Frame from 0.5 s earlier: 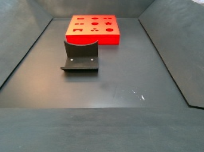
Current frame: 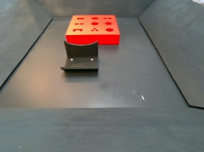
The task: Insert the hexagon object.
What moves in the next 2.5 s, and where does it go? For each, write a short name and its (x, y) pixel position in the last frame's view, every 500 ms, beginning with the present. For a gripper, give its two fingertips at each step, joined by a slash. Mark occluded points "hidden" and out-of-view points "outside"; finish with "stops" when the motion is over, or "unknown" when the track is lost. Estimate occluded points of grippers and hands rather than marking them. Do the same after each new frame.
brown hexagonal peg: hidden hidden hidden (110, 15) (111, 18) (110, 21)
robot gripper: outside outside outside (105, 12)/(114, 12) (107, 16)/(116, 16) (106, 18)/(115, 19)

